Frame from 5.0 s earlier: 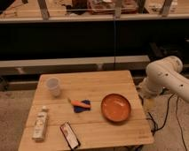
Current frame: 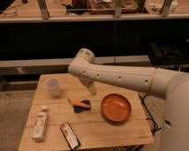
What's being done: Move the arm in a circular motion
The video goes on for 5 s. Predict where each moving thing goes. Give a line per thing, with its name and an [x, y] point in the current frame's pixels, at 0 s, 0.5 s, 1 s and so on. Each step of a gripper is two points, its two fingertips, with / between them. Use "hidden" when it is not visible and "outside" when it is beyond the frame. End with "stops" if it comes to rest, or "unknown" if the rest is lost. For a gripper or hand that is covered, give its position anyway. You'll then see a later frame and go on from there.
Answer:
robot's right gripper: [93, 93]/[82, 77] [94, 98]/[84, 80] [96, 102]/[86, 83] [92, 96]/[82, 79] [95, 100]/[86, 81] [98, 98]/[88, 80] [95, 98]/[85, 80] [97, 97]/[87, 79] [98, 95]/[90, 77] [114, 91]/[109, 73] [120, 102]/[117, 82]

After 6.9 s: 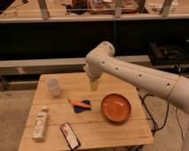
robot's right gripper: [92, 88]/[85, 69] [105, 83]/[99, 65] [124, 90]/[120, 72] [139, 106]/[137, 86] [134, 112]/[131, 90] [114, 110]/[110, 88] [97, 93]/[92, 73] [101, 81]/[96, 62] [119, 87]/[116, 69] [129, 105]/[127, 85] [118, 111]/[115, 89]

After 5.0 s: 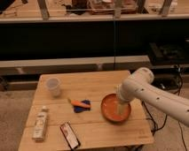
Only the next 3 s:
robot's right gripper: [118, 111]/[115, 89] [98, 106]/[94, 84] [88, 95]/[84, 74] [100, 95]/[98, 75] [119, 102]/[119, 83] [135, 118]/[135, 97] [130, 124]/[127, 101]

